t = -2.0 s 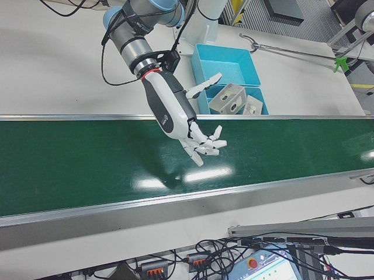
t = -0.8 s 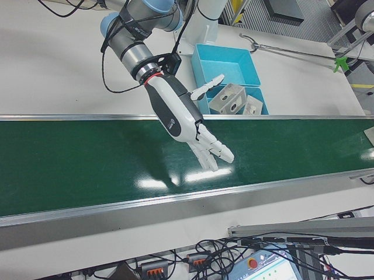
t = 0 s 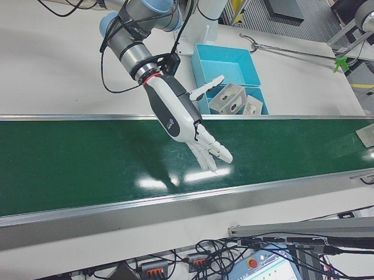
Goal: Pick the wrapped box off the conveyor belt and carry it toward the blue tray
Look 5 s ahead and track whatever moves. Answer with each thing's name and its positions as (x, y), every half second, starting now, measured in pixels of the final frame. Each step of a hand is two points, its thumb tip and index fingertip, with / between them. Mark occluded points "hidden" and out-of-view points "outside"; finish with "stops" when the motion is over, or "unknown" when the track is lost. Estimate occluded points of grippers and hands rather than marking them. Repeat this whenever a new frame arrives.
plastic-wrapped beige box: (373, 129) (373, 130) (372, 130) (370, 130) (365, 130) (360, 130) (354, 130) (347, 130) (341, 131) (334, 131) (327, 131)
white five-fingered robot hand: (223, 76)/(231, 160) (224, 76)/(233, 159) (224, 76)/(234, 157) (224, 77)/(235, 156) (224, 85)/(232, 158) (225, 94)/(236, 158) (226, 100)/(240, 158) (227, 97)/(242, 160) stops

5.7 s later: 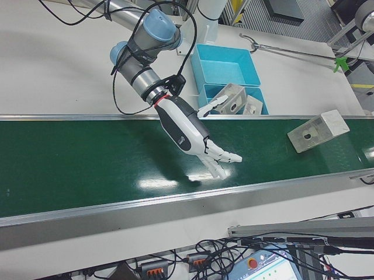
plastic-wrapped beige box: (318, 131) (311, 131) (304, 131) (295, 132) (288, 132) (279, 132) (271, 132) (262, 132) (254, 132) (245, 131) (237, 130)
white five-fingered robot hand: (227, 97)/(241, 159) (226, 98)/(240, 162) (225, 100)/(239, 165) (226, 107)/(238, 166) (225, 104)/(238, 165) (225, 104)/(238, 164) (226, 104)/(239, 164) (226, 103)/(239, 163) (226, 104)/(239, 163) (226, 104)/(238, 163) (224, 107)/(238, 158)

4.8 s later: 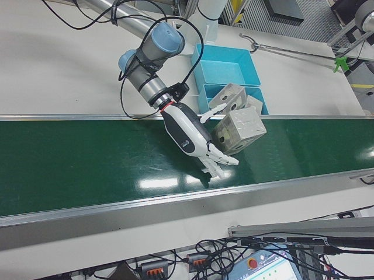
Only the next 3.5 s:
plastic-wrapped beige box: (240, 131) (233, 127) (240, 118) (251, 107) (261, 94) (272, 81) (266, 90) (261, 97)
white five-fingered robot hand: (226, 104)/(238, 163) (220, 112)/(239, 148) (230, 103)/(246, 136) (245, 89)/(255, 126) (255, 77)/(266, 113) (265, 65)/(276, 100) (261, 59)/(277, 105) (257, 56)/(278, 109)

